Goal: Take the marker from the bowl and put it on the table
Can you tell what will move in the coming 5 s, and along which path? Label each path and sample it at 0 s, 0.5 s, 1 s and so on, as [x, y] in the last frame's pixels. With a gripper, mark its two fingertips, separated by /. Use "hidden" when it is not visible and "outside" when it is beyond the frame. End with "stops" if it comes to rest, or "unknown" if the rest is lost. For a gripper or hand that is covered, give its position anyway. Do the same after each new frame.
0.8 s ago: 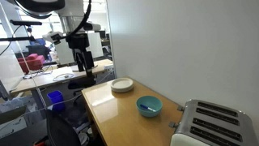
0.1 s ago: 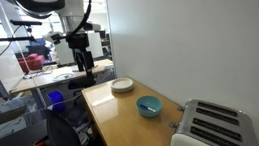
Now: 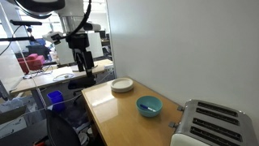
blue and white marker: [148, 108] [148, 108] [148, 108] [148, 108] [148, 108] [148, 108] [148, 108] [148, 108] [148, 108] [149, 108] [152, 104]
gripper: [91, 76]/[82, 71] [93, 75]/[86, 70] [115, 78]/[111, 72] [131, 88]/[131, 81] [137, 94]/[140, 87] [142, 102]/[147, 93] [144, 106]/[149, 98] [146, 110]/[151, 102] [148, 111]/[151, 105] [151, 110]/[151, 109] [152, 106]/[153, 105]

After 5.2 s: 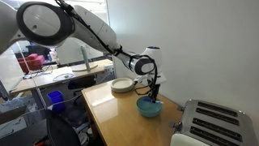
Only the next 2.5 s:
blue and white marker: [153, 101] [144, 95] [123, 95] [111, 96] [113, 103] [115, 107]
gripper: [154, 103]/[155, 102] [146, 96]/[146, 95] [125, 96]/[126, 95] [110, 97]/[111, 96] [113, 97]/[114, 95] [114, 95]/[117, 89]

